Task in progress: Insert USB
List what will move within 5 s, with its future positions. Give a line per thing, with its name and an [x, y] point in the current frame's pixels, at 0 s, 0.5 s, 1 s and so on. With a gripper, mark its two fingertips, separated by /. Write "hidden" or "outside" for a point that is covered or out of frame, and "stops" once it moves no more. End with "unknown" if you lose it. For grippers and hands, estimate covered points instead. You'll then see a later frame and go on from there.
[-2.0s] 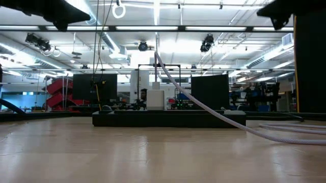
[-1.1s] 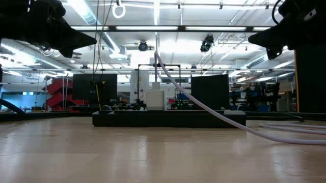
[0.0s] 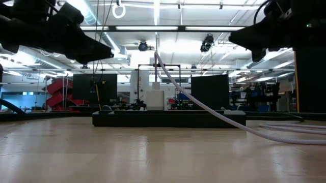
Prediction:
robot's left gripper: [113, 54]/[111, 49] [126, 69]/[125, 67] [142, 85]/[137, 83] [156, 93]/[152, 92] [161, 97]/[157, 97] [166, 95]/[164, 95] [165, 96]/[163, 97] [171, 89]/[170, 89] [171, 89]/[170, 90] [173, 86]/[172, 86] [167, 87]/[166, 88]
robot's right gripper: [230, 34]/[229, 36] [207, 54]/[206, 56] [192, 75]/[192, 77] [181, 87]/[181, 88] [181, 94]/[181, 94] [185, 101]/[185, 101] [190, 108]/[190, 108] [195, 114]/[195, 114] stops

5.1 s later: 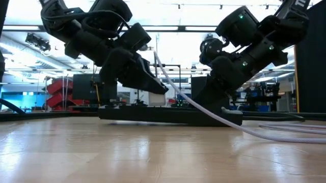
white USB charger: [157, 96] [161, 85] [162, 80] [163, 76] [164, 75] [164, 76] [159, 86] [159, 86] [161, 82] [160, 81] [162, 69]
pale braided USB cable: [238, 127] [238, 123] [238, 123] [237, 121] [237, 120] [237, 120] [237, 123] [237, 123] [237, 122] [236, 122] [231, 124]
robot's left gripper: [167, 85]/[166, 86] [175, 65]/[175, 65] [172, 73]/[171, 73] [174, 67]/[173, 66] [174, 66]/[173, 66] [174, 67]/[173, 67] [170, 76]/[169, 76] [170, 75]/[170, 76] [173, 70]/[172, 70] stops
robot's right gripper: [194, 114]/[194, 114] [193, 114]/[193, 114] [186, 77]/[186, 77] [174, 60]/[175, 63] [168, 50]/[169, 54] [161, 52]/[162, 55] [155, 66]/[157, 67] [158, 70]/[159, 70] [159, 71]/[160, 72] [159, 67]/[159, 67] [160, 53]/[160, 53]

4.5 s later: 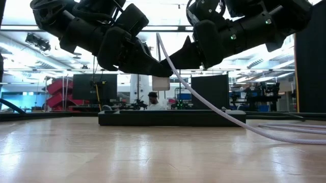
white USB charger: [160, 81] [162, 69] [164, 66] [165, 89] [160, 74] [167, 60] [167, 56] [167, 56] [166, 53] [166, 53] [166, 57]
pale braided USB cable: [236, 122] [231, 124] [228, 125] [233, 124] [233, 120] [232, 111] [232, 110] [232, 113] [231, 109] [231, 109] [233, 114]
robot's left gripper: [172, 71]/[171, 71] [172, 70]/[171, 70] [167, 63]/[165, 62] [168, 65]/[168, 65] [163, 48]/[163, 48] [167, 35]/[167, 35] [167, 31]/[167, 31] [166, 37]/[166, 36] [168, 40]/[168, 38] [168, 38]/[168, 38] [169, 35]/[169, 35]
robot's right gripper: [159, 67]/[159, 67] [160, 53]/[160, 53] [163, 44]/[163, 44] [163, 50]/[163, 50] [168, 59]/[170, 58] [163, 58]/[168, 60] [163, 58]/[165, 59] [163, 58]/[164, 58] [162, 53]/[163, 55] [162, 53]/[163, 55] [163, 59]/[164, 61]

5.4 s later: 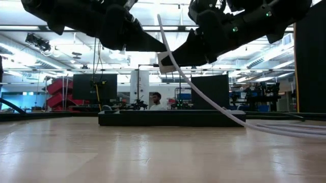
white USB charger: [167, 62] [169, 66] [170, 71] [166, 68] [163, 62] [161, 59] stops
pale braided USB cable: [234, 118] [235, 121] [236, 123] [234, 117] [232, 113] [232, 111] [232, 114] stops
robot's left gripper: [166, 44]/[166, 44] [168, 35]/[168, 35] [162, 46]/[162, 46] [164, 49]/[165, 48] [167, 49]/[168, 48] [168, 48]/[169, 47] [169, 47]/[169, 47] [169, 45]/[169, 45] [170, 38]/[170, 38] [170, 33]/[170, 33] [169, 32]/[169, 32]
robot's right gripper: [165, 66]/[166, 67] [172, 83]/[173, 83] [168, 77]/[170, 77] [163, 65]/[164, 66] [159, 61]/[159, 63] [157, 57]/[158, 60] [156, 56]/[157, 58] [159, 65]/[160, 67] [160, 66]/[161, 67] [161, 68]/[162, 69] [162, 71]/[163, 72]

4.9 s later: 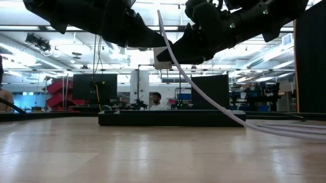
white USB charger: [162, 58] [162, 57] [162, 56] [173, 86] [171, 91] [199, 95] [206, 114] [207, 119] stops
pale braided USB cable: [232, 116] [231, 115] [230, 112] [242, 92] [223, 110] [218, 117] [218, 118] [218, 119] [214, 135] [216, 137] [216, 137]
black power strip: [172, 118] [172, 118] [172, 118] [170, 118] [166, 118] stops
robot's left gripper: [169, 33]/[169, 33] [167, 31]/[167, 31] [166, 29]/[166, 29] [165, 5]/[165, 4] [156, 9]/[156, 9] [154, 19]/[154, 19] [153, 21]/[153, 21] [152, 25]/[152, 25] [150, 50]/[150, 50] [157, 53]/[157, 53] [156, 53]/[156, 53]
robot's right gripper: [162, 71]/[163, 72] [162, 71]/[163, 72] [161, 71]/[163, 72] [171, 89]/[172, 89] [168, 92]/[169, 92] [193, 98]/[193, 99] [207, 120]/[209, 121] [197, 108]/[197, 110] [153, 61]/[153, 69] [140, 48]/[142, 57] [141, 53]/[141, 54]

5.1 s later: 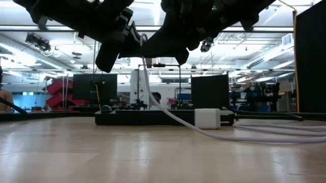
pale braided USB cable: [216, 137] [221, 136] [247, 134] [265, 124] [272, 123] stops
robot's left gripper: [156, 53]/[156, 53] [152, 59]/[152, 63] [151, 56]/[152, 65] [152, 55]/[153, 63] [153, 55]/[154, 62] [152, 48]/[153, 52] [150, 26]/[152, 26] [140, 20]/[140, 20] [119, 23]/[119, 23] [107, 37]/[107, 37] [103, 50]/[103, 50]
robot's right gripper: [141, 54]/[141, 54] [143, 58]/[143, 58] [174, 66]/[174, 66] [217, 95]/[217, 95] [217, 99]/[219, 98] [212, 67]/[215, 65] [216, 27]/[216, 27] [232, 16]/[232, 16] [255, 23]/[255, 23] [263, 26]/[263, 26] [255, 49]/[255, 49]

